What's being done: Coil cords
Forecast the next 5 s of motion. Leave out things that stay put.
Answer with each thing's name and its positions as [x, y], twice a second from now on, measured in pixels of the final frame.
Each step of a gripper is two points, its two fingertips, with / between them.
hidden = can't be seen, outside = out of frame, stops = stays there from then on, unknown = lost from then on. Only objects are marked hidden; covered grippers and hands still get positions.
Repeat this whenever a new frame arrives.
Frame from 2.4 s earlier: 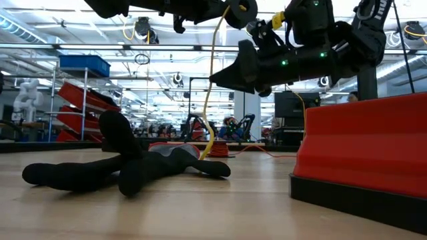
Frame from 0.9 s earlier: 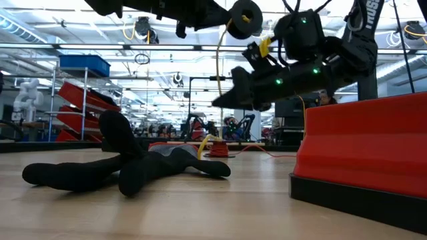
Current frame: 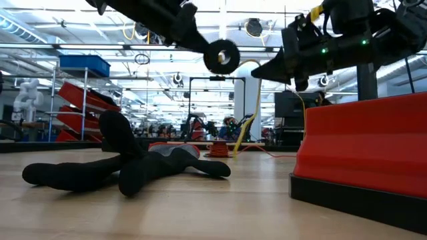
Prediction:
black spool: [222, 57] [221, 70] [226, 74] [227, 70] [234, 61] [234, 41] [233, 19] [238, 17] [221, 33] [215, 55] [210, 77]
yellow cord: [251, 101] [250, 103] [238, 102] [221, 105] [218, 106] [220, 91] [223, 72] [225, 71] [225, 85] [223, 94] [220, 104]
spool of red cord: [218, 149] [218, 149] [218, 149] [218, 149] [218, 149] [219, 149] [221, 149] [221, 149] [223, 149] [225, 149] [227, 149]
robot's left gripper: [212, 53]/[212, 53] [213, 69]/[213, 69] [216, 66]/[216, 66] [219, 66]/[219, 66] [227, 57]/[227, 57] [227, 37]/[227, 37] [222, 19]/[222, 19] [226, 17]/[226, 17] [212, 33]/[212, 33] [200, 62]/[200, 62] [196, 80]/[196, 80]
robot's right gripper: [252, 74]/[252, 74] [250, 68]/[250, 68] [237, 57]/[237, 57] [216, 62]/[216, 62] [211, 73]/[211, 73] [217, 69]/[217, 69] [217, 77]/[218, 77] [219, 85]/[220, 85] [224, 99]/[224, 99] [224, 91]/[224, 91] [224, 89]/[224, 89]

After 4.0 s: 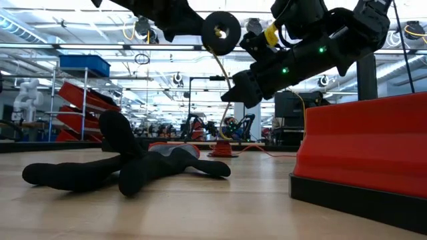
black spool: [221, 33] [215, 55] [210, 77] [206, 92] [211, 85] [218, 75] [220, 71] [221, 72] [224, 71] hidden hidden
yellow cord: [225, 85] [223, 94] [220, 104] [215, 92] [227, 79] [226, 72] [227, 74] [230, 76] [235, 78] [241, 84] [246, 86]
robot's left gripper: [212, 33]/[212, 33] [200, 62]/[200, 62] [196, 80]/[196, 80] [200, 83]/[200, 83] [206, 75]/[206, 75] [211, 64]/[211, 64] [212, 63]/[212, 63] [213, 62]/[213, 62] [221, 65]/[221, 65] [225, 71]/[225, 71] [234, 67]/[234, 67]
robot's right gripper: [224, 99]/[224, 99] [224, 91]/[224, 91] [224, 89]/[224, 89] [219, 81]/[220, 81] [215, 71]/[216, 71] [211, 62]/[212, 63] [204, 64]/[204, 64] [206, 77]/[206, 77] [206, 77]/[206, 78] [208, 83]/[208, 83] [206, 84]/[207, 84]

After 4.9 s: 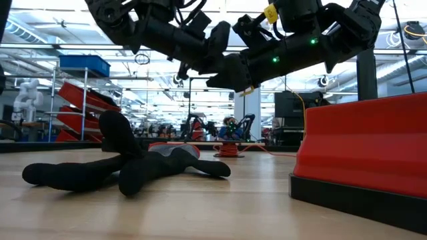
black spool: hidden hidden hidden [250, 61] [246, 66] [247, 54] [248, 39] [251, 27] [252, 20] [252, 18] [250, 16]
yellow cord: [246, 87] [246, 82] [247, 76] [248, 70] [220, 59] [213, 48] [213, 39] [214, 34] [214, 31] [213, 29] [212, 27]
robot's left gripper: [233, 68]/[233, 68] [239, 54]/[239, 54] [244, 51]/[244, 51] [241, 62]/[241, 62] [238, 68]/[238, 68] [238, 60]/[238, 60] [238, 37]/[238, 37] [240, 27]/[240, 27] [241, 24]/[241, 24] [241, 23]/[241, 23] [241, 17]/[241, 17]
robot's right gripper: [208, 84]/[208, 84] [210, 85]/[210, 85] [220, 94]/[220, 94] [235, 111]/[235, 111] [242, 119]/[244, 116] [222, 70]/[223, 73] [225, 33]/[225, 37] [208, 27]/[209, 32] [207, 25]/[208, 30] [207, 26]/[208, 31] [197, 24]/[199, 29]

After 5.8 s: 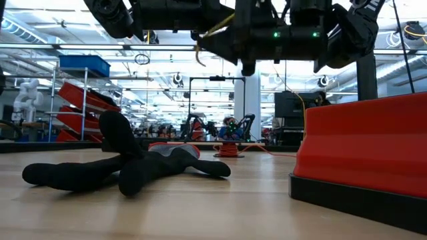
black spool: [248, 18] [236, 40] [223, 61] [222, 63] [228, 50] [234, 38] [240, 34] [244, 35] hidden hidden [248, 21]
yellow cord: [211, 33] [214, 58] [216, 84] [214, 83] [209, 64] [205, 44] [204, 37] [206, 36] [207, 31] [207, 29] [208, 33]
robot's left gripper: [242, 15]/[242, 15] [240, 37]/[240, 37] [219, 50]/[219, 50] [203, 78]/[203, 78] [198, 83]/[198, 83] [219, 49]/[219, 49] [234, 32]/[234, 32] [239, 32]/[239, 32] [240, 23]/[240, 23] [243, 18]/[243, 18] [244, 16]/[244, 16]
robot's right gripper: [199, 46]/[200, 46] [207, 85]/[207, 85] [222, 105]/[222, 105] [229, 102]/[229, 102] [229, 93]/[229, 93] [239, 62]/[241, 69] [198, 45]/[200, 53] [185, 35]/[186, 44] [186, 41]/[189, 50] [182, 34]/[185, 43] [182, 45]/[182, 46]

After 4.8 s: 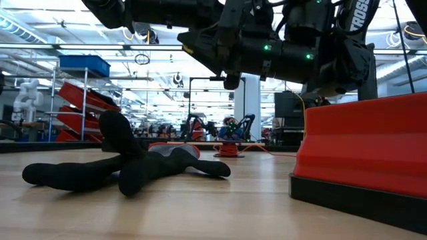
black spool: hidden [247, 25] [235, 42] [211, 72] [209, 74] [212, 71] [204, 82] [204, 103] [220, 99] [225, 93] [225, 81]
yellow cord: [207, 29] [214, 48] [220, 70] [215, 80] [222, 85] [225, 97] [222, 100] [221, 100] [223, 94] [228, 90] [227, 86]
robot's left gripper: [243, 17]/[243, 17] [243, 27]/[243, 27] [222, 39]/[222, 39] [205, 68]/[205, 68] [203, 70]/[203, 70] [204, 66]/[204, 66] [197, 77]/[197, 77] [197, 97]/[197, 97] [212, 92]/[212, 92] [216, 86]/[216, 86] [216, 88]/[216, 88]
robot's right gripper: [181, 39]/[184, 45] [187, 74]/[187, 75] [217, 109]/[217, 109] [230, 93]/[230, 93] [236, 96]/[237, 96] [243, 112]/[243, 112] [242, 110]/[242, 110] [232, 91]/[232, 91] [224, 80]/[224, 80] [224, 78]/[224, 78] [229, 85]/[229, 85]

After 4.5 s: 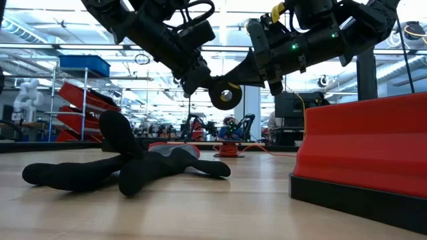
black spool: [225, 93] [225, 81] [224, 70] [222, 63] [213, 76] [209, 67] [207, 58] [213, 50] [219, 44] [222, 46] [225, 49]
yellow cord: [228, 90] [227, 86] [226, 81] [224, 77] [220, 76] [214, 77] [213, 68] [217, 72] [220, 76] [221, 80] [223, 85]
robot's left gripper: [216, 86]/[216, 86] [216, 88]/[216, 88] [209, 90]/[209, 90] [218, 51]/[218, 51] [202, 75]/[202, 75] [201, 54]/[201, 54] [197, 54]/[197, 54] [208, 42]/[208, 42] [208, 41]/[208, 41] [209, 40]/[209, 40] [217, 46]/[217, 46]
robot's right gripper: [224, 78]/[224, 78] [229, 85]/[229, 85] [234, 87]/[234, 87] [233, 89]/[233, 89] [230, 76]/[230, 76] [241, 103]/[241, 103] [236, 89]/[236, 89] [246, 110]/[248, 112] [223, 54]/[227, 59] [219, 44]/[223, 50] [202, 50]/[206, 56]

